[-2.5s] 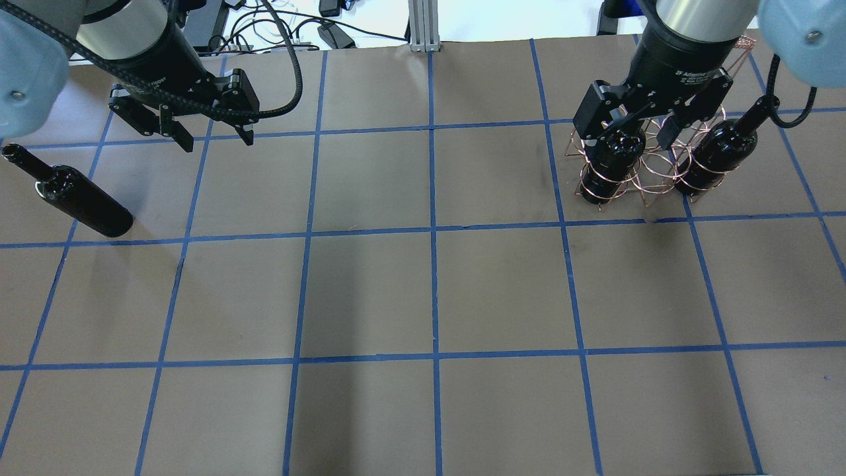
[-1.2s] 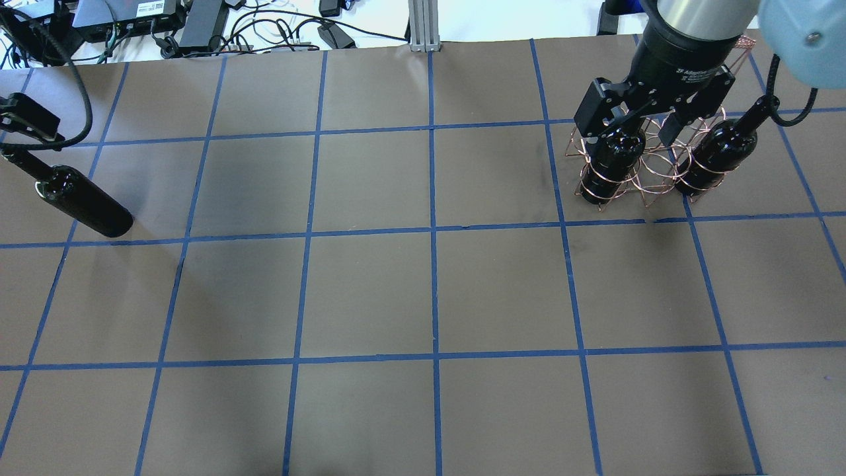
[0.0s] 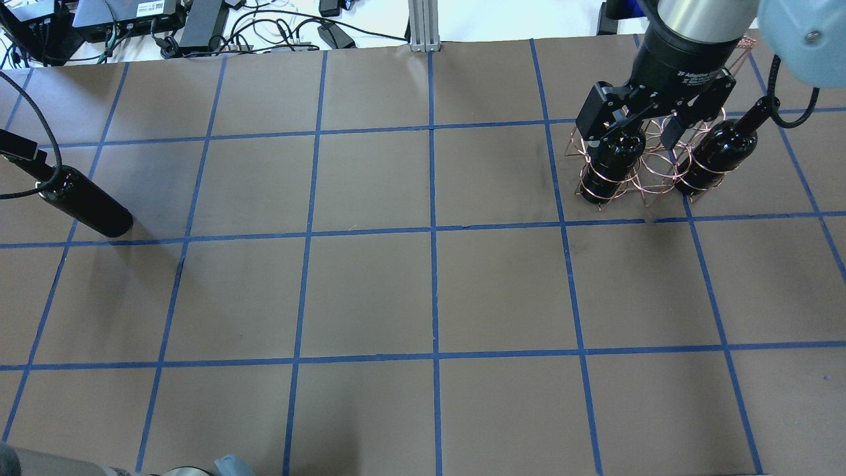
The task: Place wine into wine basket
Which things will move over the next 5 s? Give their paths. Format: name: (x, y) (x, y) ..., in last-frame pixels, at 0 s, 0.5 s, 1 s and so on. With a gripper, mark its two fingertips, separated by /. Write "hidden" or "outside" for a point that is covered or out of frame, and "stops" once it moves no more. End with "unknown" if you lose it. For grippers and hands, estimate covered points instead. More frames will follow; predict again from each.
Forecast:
dark wine bottle: (79, 197) (79, 197) (80, 197) (83, 200) (86, 202) (99, 206) (187, 236) (261, 267) (306, 290) (313, 289) (324, 294)
robot's left gripper: outside/(39, 155) outside/(48, 155) (8, 151)/(47, 156) (22, 156)/(42, 159) (26, 164)/(44, 165) (50, 160)/(69, 160) (137, 185)/(158, 181) (241, 228)/(264, 223) (277, 248)/(299, 241) (285, 250)/(307, 242) (297, 259)/(319, 251)

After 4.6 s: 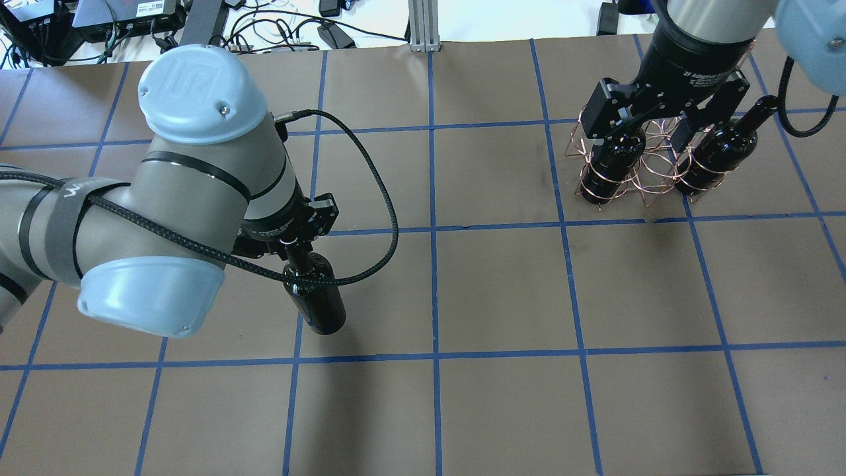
dark wine bottle: (313, 287) (326, 295) (329, 303) (330, 309) (328, 312) (325, 314) (322, 327) stops
robot's left gripper: (286, 252)/(307, 244) (300, 261)/(321, 253) (305, 268)/(326, 261) (306, 275)/(328, 268) (305, 276)/(326, 269) (302, 275)/(324, 267) (295, 276)/(329, 264) (290, 275)/(332, 259) (235, 220)/(298, 204) (102, 172)/(175, 161) outside/(69, 156)
robot's right gripper: (598, 155)/(671, 148) (599, 157)/(672, 151) (604, 162)/(677, 154) (604, 163)/(677, 154) (605, 166)/(678, 157) (607, 168)/(680, 159) (610, 168)/(683, 159) (610, 168)/(683, 158) (611, 167)/(685, 157) (606, 173)/(680, 163) (558, 175)/(630, 163)

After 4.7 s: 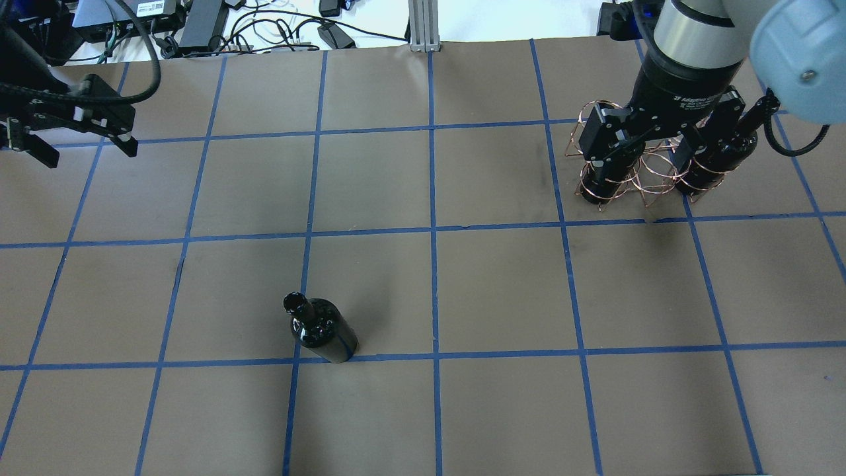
robot's left gripper: (57, 162)/(130, 152) outside/(33, 163) outside/(17, 184) outside/(17, 191) outside/(20, 197) outside/(21, 197) outside/(22, 198) outside/(26, 203) outside/(26, 204) outside/(28, 203) outside/(46, 197)
robot's right gripper: (599, 174)/(672, 165) (490, 192)/(563, 180) (371, 219)/(444, 213) (289, 262)/(360, 259) (271, 295)/(340, 288) (270, 306)/(336, 301) (275, 312)/(330, 306) (279, 312)/(326, 308) (292, 313)/(315, 310) (292, 308)/(315, 306) (325, 258)/(349, 254)

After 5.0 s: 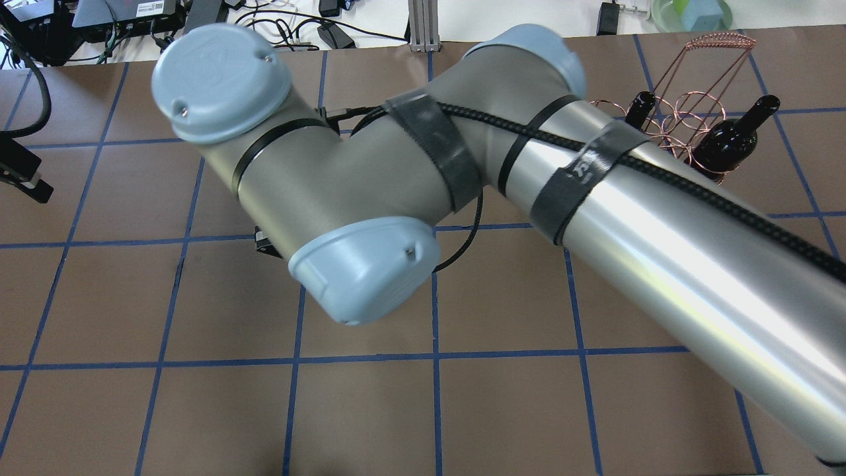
dark wine bottle: hidden hidden (645, 161) (690, 157) (746, 141) (738, 113) (720, 100) (705, 103) (697, 112) (691, 122) (686, 131)
robot's left gripper: outside/(46, 197) (55, 178)/(127, 175) (129, 149)/(200, 143) (179, 142)/(247, 138) (181, 144)/(249, 143) (183, 148)/(251, 148) (183, 154)/(251, 153) stops
robot's right gripper: (325, 258)/(349, 254) (440, 182)/(465, 175) (590, 138)/(616, 126) (711, 115)/(736, 99) (793, 98)/(815, 82) (773, 64)/(795, 50) (752, 52)/(774, 40) (736, 57)/(758, 48) (725, 71)/(746, 63) (719, 79)/(740, 72) (713, 86)/(732, 79)

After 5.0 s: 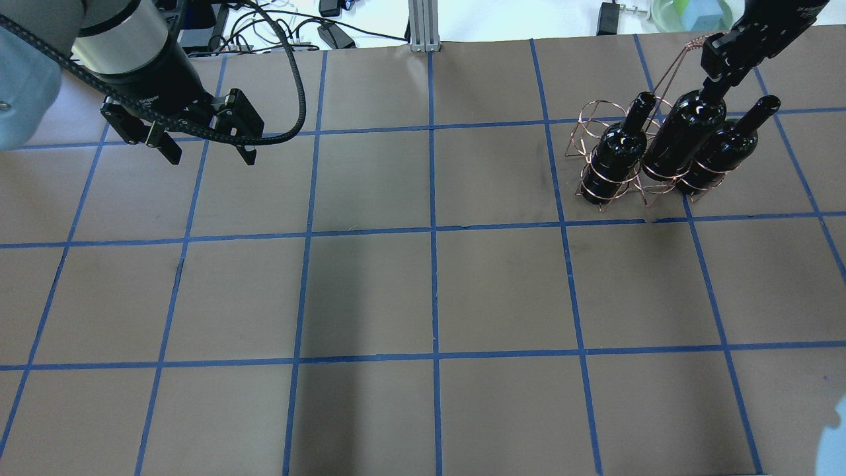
dark wine bottle: (686, 131) (678, 140) (673, 146) (668, 152) stops
robot's left gripper: (181, 159)/(250, 159) (177, 158)/(247, 159) (175, 160)/(245, 160) (176, 165)/(245, 164) (177, 168)/(247, 168) (179, 181)/(251, 176) stops
robot's right gripper: (713, 86)/(732, 79) (705, 94)/(724, 87) (699, 102)/(718, 96) (694, 108)/(712, 103) (689, 120)/(707, 114) (693, 119)/(736, 104) (703, 102)/(772, 88) (600, 99)/(672, 93) (570, 101)/(641, 103) (586, 114)/(659, 115) (588, 123)/(662, 124)

